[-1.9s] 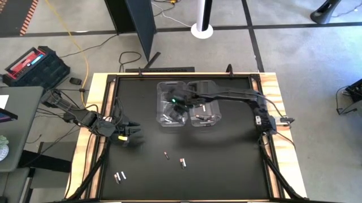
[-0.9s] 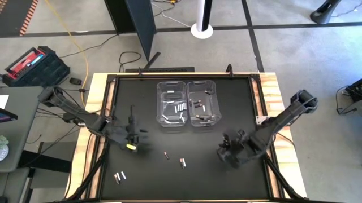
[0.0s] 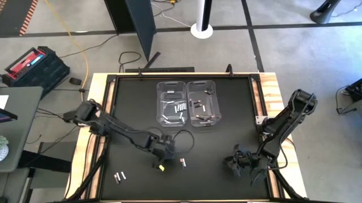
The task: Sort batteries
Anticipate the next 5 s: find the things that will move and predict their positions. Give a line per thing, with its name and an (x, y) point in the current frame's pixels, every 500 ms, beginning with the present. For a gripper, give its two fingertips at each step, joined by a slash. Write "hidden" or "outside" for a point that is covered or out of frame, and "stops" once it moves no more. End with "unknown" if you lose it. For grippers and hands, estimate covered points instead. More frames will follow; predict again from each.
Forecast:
left gripper: (165, 157)/(169, 155) (164, 157)/(169, 155) (163, 157)/(169, 155) (164, 157)/(168, 155) (169, 149)/(171, 148) (180, 133)/(181, 131) (190, 116)/(191, 114) (197, 106)/(197, 103) stops
right gripper: (225, 158)/(223, 164) (225, 159)/(223, 164) (224, 159)/(223, 164) (224, 158)/(222, 163) (222, 156)/(222, 161) (222, 154)/(221, 159) (221, 151)/(221, 157) (219, 149)/(220, 154) (218, 148)/(219, 153) stops

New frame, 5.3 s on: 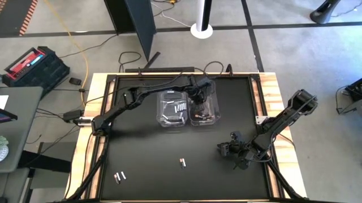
left gripper: (197, 105)/(199, 101) (196, 108)/(197, 104) (200, 143)/(202, 139) (186, 153)/(189, 149) (168, 148)/(171, 143) (164, 150)/(167, 146) (174, 160)/(177, 156) (181, 166)/(183, 163) (181, 165)/(182, 163) (180, 164)/(181, 162) (178, 164)/(180, 162)
right gripper: (217, 147)/(218, 152) (217, 150)/(218, 155) (219, 156)/(219, 161) (218, 157)/(217, 162) (211, 150)/(210, 155) (209, 144)/(207, 149) (210, 144)/(208, 149) (211, 145)/(209, 150) stops

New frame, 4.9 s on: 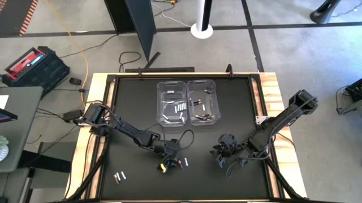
black and copper battery: (181, 165) (181, 165) (182, 164) hidden hidden hidden hidden hidden hidden hidden (205, 105)
left gripper: (178, 164)/(180, 162) (176, 165)/(179, 161) (178, 166)/(182, 161) (180, 168)/(186, 162) (181, 167)/(187, 162) (183, 166)/(187, 163) (184, 166)/(187, 164) (184, 165)/(186, 164) (188, 154)/(190, 152) (200, 119)/(201, 116) (203, 107)/(204, 104)

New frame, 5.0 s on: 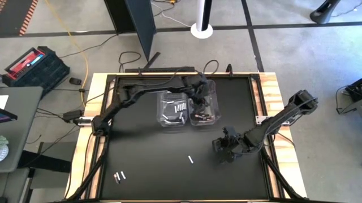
left gripper: (204, 106)/(204, 103) (204, 107)/(204, 104) (204, 107)/(204, 103) (202, 119)/(203, 115) (199, 132)/(202, 129) (197, 145)/(201, 143) (191, 161)/(195, 159) (189, 161)/(194, 159) (189, 161)/(193, 158) (189, 160)/(192, 159) (190, 158)/(192, 157)
right gripper: (213, 147)/(214, 152) (212, 143)/(213, 149) (212, 143)/(213, 148) (215, 147)/(215, 151) (219, 150)/(218, 155) (224, 154)/(221, 158) stops

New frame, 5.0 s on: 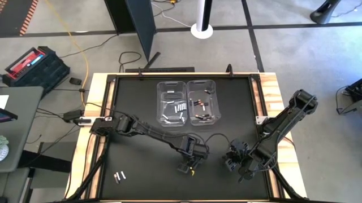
left gripper: (189, 160)/(192, 158) (191, 131)/(193, 130) (184, 122)/(186, 121) (177, 113)/(178, 111) (170, 104)/(171, 101) (170, 103)/(171, 99) (170, 101)/(171, 97) (164, 105)/(167, 101) (148, 133)/(152, 129) (132, 153)/(137, 149) (124, 162)/(129, 158)
right gripper: (225, 155)/(222, 159) (225, 154)/(222, 158) (220, 148)/(219, 152) (215, 142)/(215, 146) (210, 135)/(211, 140) (210, 136)/(211, 141) (211, 137)/(212, 143) (213, 142)/(213, 148) (209, 144)/(209, 151) (207, 144)/(206, 150) (208, 144)/(206, 150)

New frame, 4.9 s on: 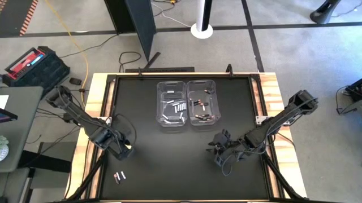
left gripper: (124, 160)/(130, 156) (123, 171)/(129, 167) (122, 178)/(128, 174) (122, 177)/(127, 175) stops

